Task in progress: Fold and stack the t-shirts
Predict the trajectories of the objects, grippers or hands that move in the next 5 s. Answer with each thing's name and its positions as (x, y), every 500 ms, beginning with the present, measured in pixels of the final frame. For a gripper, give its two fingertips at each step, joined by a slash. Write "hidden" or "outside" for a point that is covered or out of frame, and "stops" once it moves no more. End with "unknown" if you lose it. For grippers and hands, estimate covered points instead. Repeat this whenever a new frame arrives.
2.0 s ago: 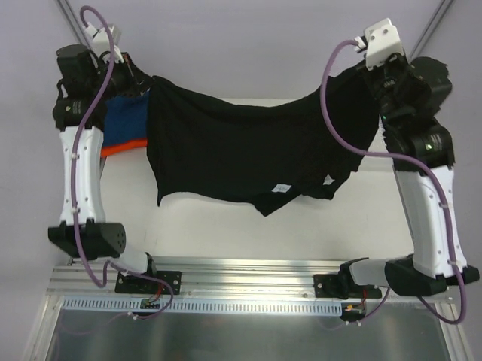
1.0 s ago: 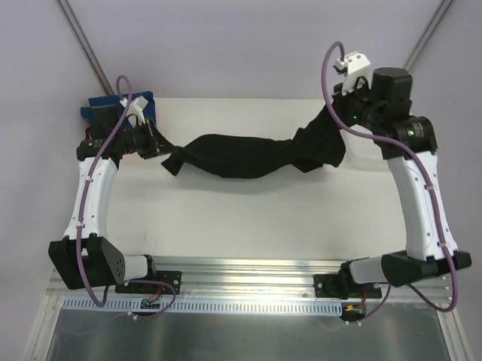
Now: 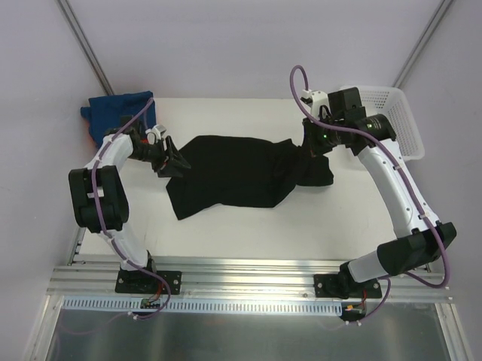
black t-shirt: (240, 172) (240, 172) (240, 172) (240, 172) (240, 172) (240, 171) (246, 158) (256, 142) (267, 158) (267, 192) (274, 165)
robot's left gripper: (183, 174)/(190, 166) (185, 178)/(190, 171) (184, 180)/(189, 173) (185, 180)/(190, 175) (190, 180)/(194, 176) (193, 177)/(194, 177) (177, 126)/(178, 126) (158, 106)/(159, 106) (127, 110)/(128, 111) (98, 103)/(100, 104) (134, 104)/(135, 104)
robot's right gripper: (302, 151)/(302, 151) (304, 148)/(304, 148) (304, 146)/(304, 146) (304, 146)/(304, 146) (306, 145)/(306, 145) (307, 145)/(307, 145) (334, 116)/(334, 116) (370, 107)/(370, 107) (431, 118)/(431, 118) outside (390, 80)/(390, 80)

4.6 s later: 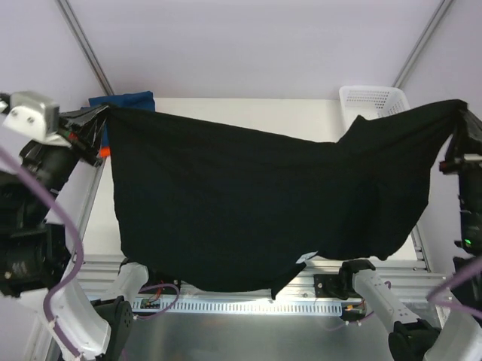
black t-shirt: (267, 199) (275, 157) (283, 114) (271, 128) (256, 133) (265, 121) (264, 140) (244, 169) (226, 194) (230, 180) (239, 164)
robot's left gripper: (105, 100)/(106, 101) (134, 97)/(135, 97) (115, 66)/(117, 67) (64, 50)/(67, 51) (79, 37)/(81, 37) (76, 56)/(78, 57) (61, 86)/(63, 87) (123, 88)/(124, 88) (150, 123)/(150, 124) (152, 106)/(153, 106) (155, 107)/(156, 107)
robot's right gripper: (462, 106)/(462, 106) (385, 71)/(385, 71) (431, 51)/(431, 51) outside (471, 46)/(471, 46) outside outside (381, 95)/(381, 95) (316, 124)/(316, 124) (316, 105)/(316, 105) (317, 100)/(317, 100)

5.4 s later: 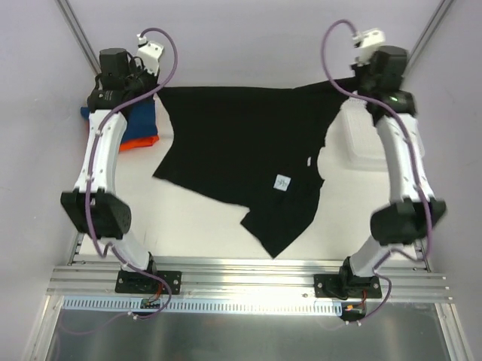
black t-shirt: (249, 150) (282, 144) (253, 159) (262, 120) (264, 126) (264, 145) (243, 167) (233, 166) (232, 174) stops
robot's left gripper: (156, 86)/(157, 87) (129, 94)/(131, 94) (139, 73)/(140, 73) (138, 58)/(139, 58) (109, 83)/(111, 83) (122, 73)/(123, 73) (154, 95)/(154, 96) (154, 98)/(155, 98) (156, 123)/(157, 123) (152, 125)/(152, 125) (156, 133)/(156, 133)
robot's right gripper: (366, 78)/(366, 78) (427, 120)/(427, 120) (404, 81)/(404, 81) (402, 62)/(402, 62) (453, 90)/(453, 90) (454, 58)/(454, 58) (343, 92)/(343, 92) (314, 107)/(314, 107) (301, 132)/(301, 132) (299, 146)/(299, 146) (300, 148)/(300, 148)

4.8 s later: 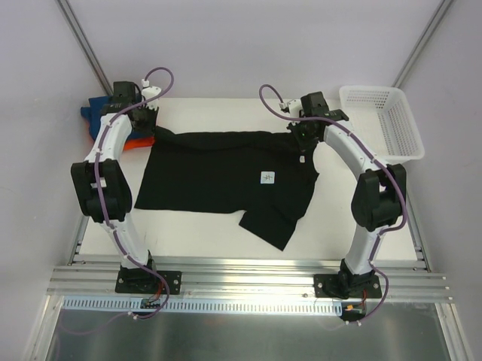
black t-shirt: (232, 177) (232, 178) (258, 180) (276, 180) (264, 166) (252, 150) (288, 147) (261, 161) (248, 166) (243, 175) (242, 178)
robot's left gripper: (155, 132)/(155, 133) (154, 124)/(154, 124) (144, 100)/(145, 101) (124, 133)/(125, 133) (120, 109)/(121, 109) (132, 83)/(133, 84) (108, 111)/(109, 111) (123, 77)/(124, 78) (152, 100)/(153, 100) (156, 119)/(157, 119) (158, 130)/(159, 130)
robot's right gripper: (300, 148)/(300, 148) (315, 138)/(315, 138) (394, 121)/(394, 121) (440, 172)/(440, 172) (443, 112)/(443, 112) (411, 84)/(411, 84) outside (447, 70)/(447, 70) (350, 97)/(350, 97) (326, 119)/(326, 119) (322, 135)/(322, 135)

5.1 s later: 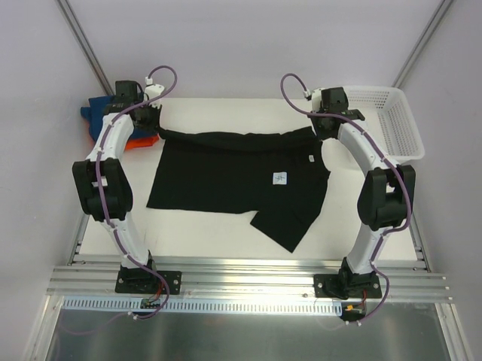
robot's left gripper: (159, 129)/(159, 129) (156, 121)/(157, 121) (160, 139)/(160, 139) (159, 138)/(161, 138) (157, 125)/(175, 129) (192, 131)/(205, 133) (196, 144)/(208, 144) stops
robot's right gripper: (322, 135)/(322, 135) (320, 131)/(320, 131) (312, 141)/(312, 141) (309, 147)/(309, 147) (310, 160)/(310, 160) (307, 162)/(317, 157) (298, 140)/(309, 137) (282, 153)/(291, 152) (273, 172)/(281, 172) (268, 165)/(276, 164) (272, 157)/(280, 157)

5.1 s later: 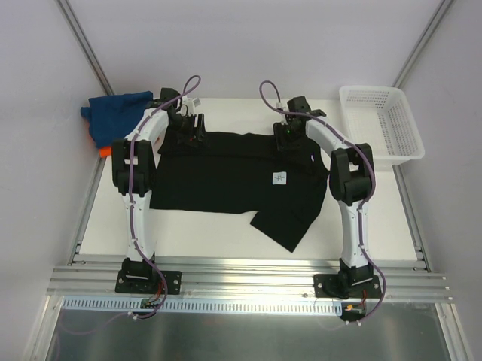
black t-shirt: (242, 178) (242, 178) (244, 188) (245, 195) (245, 192) (248, 184) (250, 179) stops
robot's right gripper: (275, 154)/(283, 153) (273, 141)/(281, 140) (276, 161)/(284, 161) (274, 171)/(283, 170) (279, 171)/(288, 171) (284, 150)/(292, 150) (285, 148)/(294, 148) (288, 148)/(296, 148) (287, 155)/(295, 155) (291, 156)/(291, 156) (291, 158)/(291, 158)

